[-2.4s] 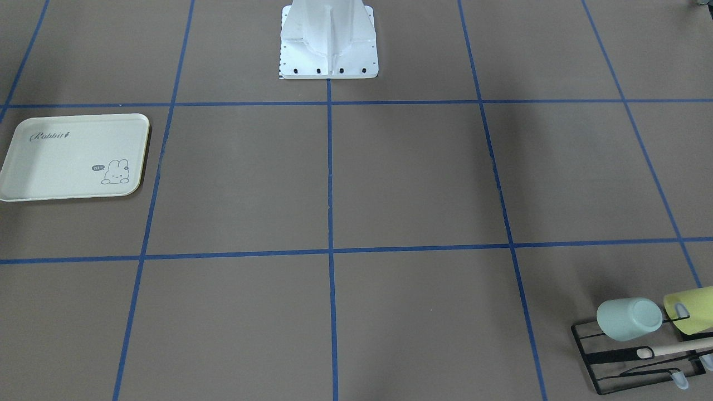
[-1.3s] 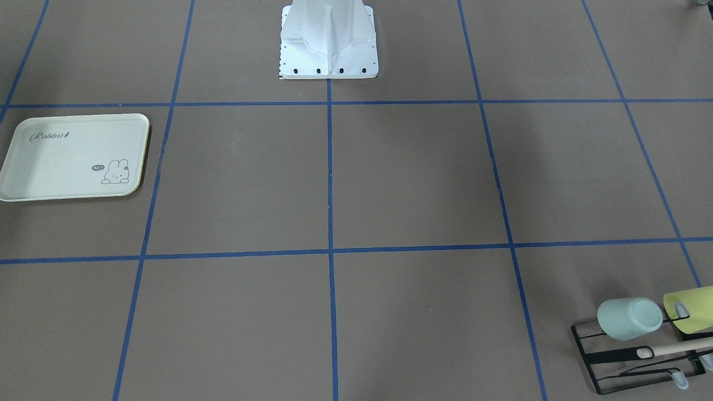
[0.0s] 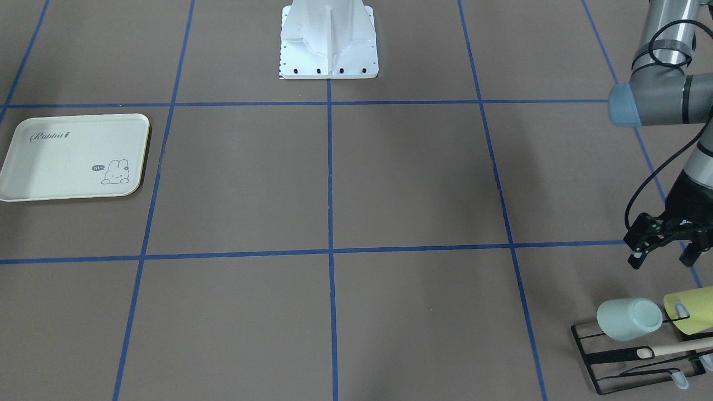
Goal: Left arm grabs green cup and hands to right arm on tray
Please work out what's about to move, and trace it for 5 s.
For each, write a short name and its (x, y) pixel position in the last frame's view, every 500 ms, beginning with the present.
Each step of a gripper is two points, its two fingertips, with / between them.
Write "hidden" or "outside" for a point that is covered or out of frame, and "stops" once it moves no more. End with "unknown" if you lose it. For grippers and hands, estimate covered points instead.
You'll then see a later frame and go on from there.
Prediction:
robot's left gripper: (681, 264)/(632, 265) (650, 288)/(605, 292) (657, 295)/(611, 301) (664, 301)/(617, 308) (663, 309)/(616, 316) (661, 312)/(616, 319) (659, 312)/(616, 319) (659, 312)/(616, 320) (657, 315)/(618, 321) (654, 317)/(621, 322) (662, 319)/(628, 324)

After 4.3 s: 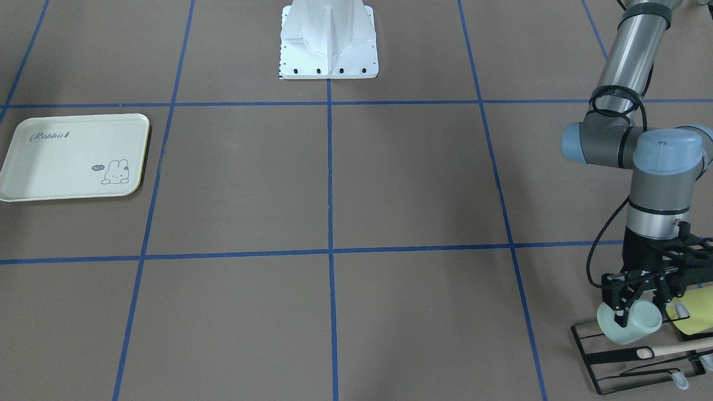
pale green cup: (629, 321) (635, 321) (647, 321) (670, 316) (679, 306) (688, 296) (667, 291) (621, 286) (538, 232) (473, 180) (433, 137)
robot's left gripper: (654, 316)/(620, 322) (658, 318)/(624, 323) (672, 320)/(638, 325) (700, 311)/(665, 317) outside/(701, 290) outside/(705, 286) outside/(690, 292) (621, 271)/(604, 279) (535, 222)/(527, 229) (490, 179)/(488, 188) (449, 131)/(447, 138)
robot's right gripper: outside outside outside outside outside outside outside outside (96, 195)/(60, 213) (177, 141)/(146, 173) (251, 88)/(231, 131)

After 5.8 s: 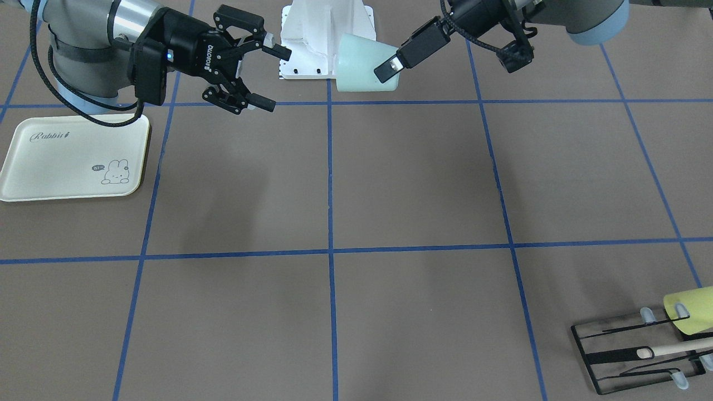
pale green cup: (367, 65) (364, 66) (361, 68) (353, 58) (346, 52) (338, 47) (334, 43) (331, 41) stops
robot's left gripper: (386, 70)/(380, 77) (378, 68)/(377, 83) (372, 66)/(374, 83) (364, 57)/(366, 75) (358, 51)/(358, 69) (350, 45)/(349, 64) (347, 43)/(347, 61) (345, 41)/(344, 59) (344, 41)/(343, 59) stops
robot's right gripper: (290, 58)/(275, 105) (294, 49)/(280, 99) (301, 45)/(288, 95) (303, 46)/(291, 94) (310, 46)/(299, 91) (313, 49)/(302, 91) (316, 52)/(306, 89) (318, 52)/(308, 87) (320, 58)/(314, 81) stops

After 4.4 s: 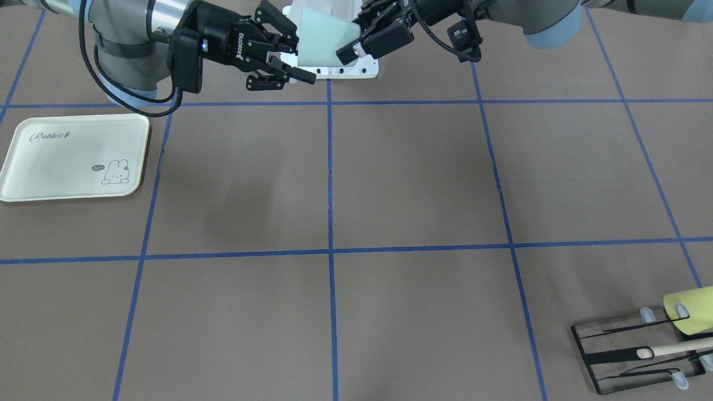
pale green cup: (328, 39) (326, 41) (325, 43) (325, 46) (327, 50) (311, 75) (273, 126) (236, 177) (170, 200) (101, 221) (67, 212)
robot's left gripper: (342, 40)/(342, 58) (339, 42)/(338, 60) (339, 44)/(338, 62) (340, 45)/(339, 63) (344, 43)/(343, 68) (344, 42)/(342, 67) (345, 44)/(344, 69) (351, 59)/(343, 70) (377, 88)/(361, 82) (418, 123)/(397, 112) (459, 150)/(431, 142)
robot's right gripper: (321, 58)/(315, 79) (321, 60)/(316, 76) (320, 64)/(317, 74) (319, 67)/(318, 72) (318, 70)/(317, 72) (315, 78)/(314, 80) (293, 125)/(292, 126) (226, 189)/(225, 190) (157, 221)/(155, 222) (81, 237)/(79, 237) (34, 227)/(33, 228)

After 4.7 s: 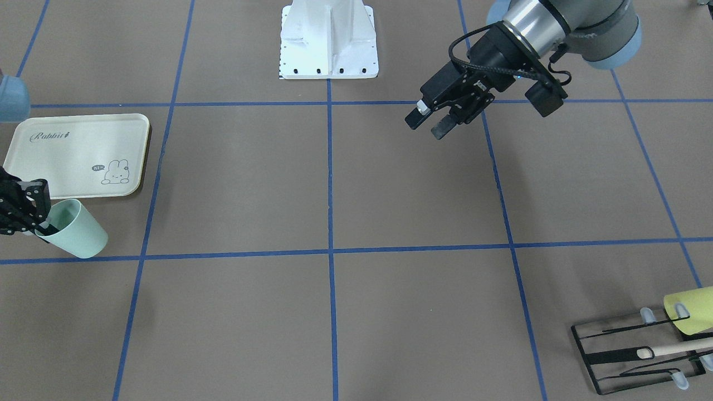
pale green cup: (75, 228) (63, 202) (50, 176) (42, 152) (57, 142) (64, 141) (68, 142) stops
robot's left gripper: (434, 135)/(410, 125) (476, 156)/(445, 150) (515, 165)/(482, 161) (532, 173)/(498, 169) (547, 175)/(513, 172) (565, 176)/(531, 174) (570, 176)/(536, 175) (584, 176)/(550, 175) (601, 172)/(567, 172) (652, 172)/(613, 171) outside/(666, 161)
robot's right gripper: (57, 237)/(55, 238) (27, 218)/(25, 219) (23, 185)/(21, 186) (20, 155)/(18, 156) (42, 147)/(40, 148) (56, 147)/(54, 147) (61, 151)/(59, 152) (69, 148)/(44, 159) (48, 141)/(4, 158) (13, 138)/outside outside

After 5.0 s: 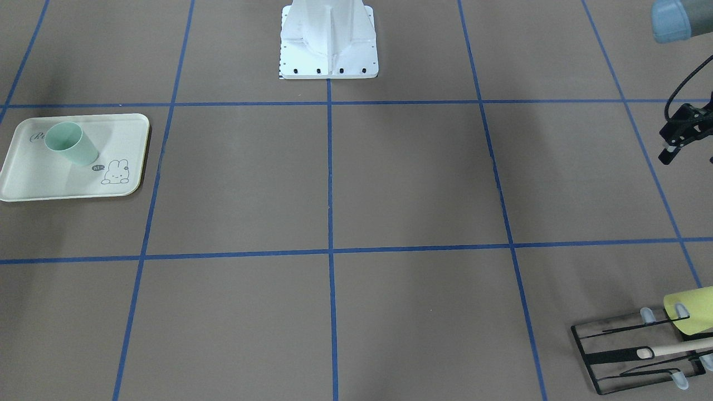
robot's left gripper: (712, 165)/(664, 162) outside/(688, 147) outside/(695, 151) outside/(692, 145) outside outside outside stops

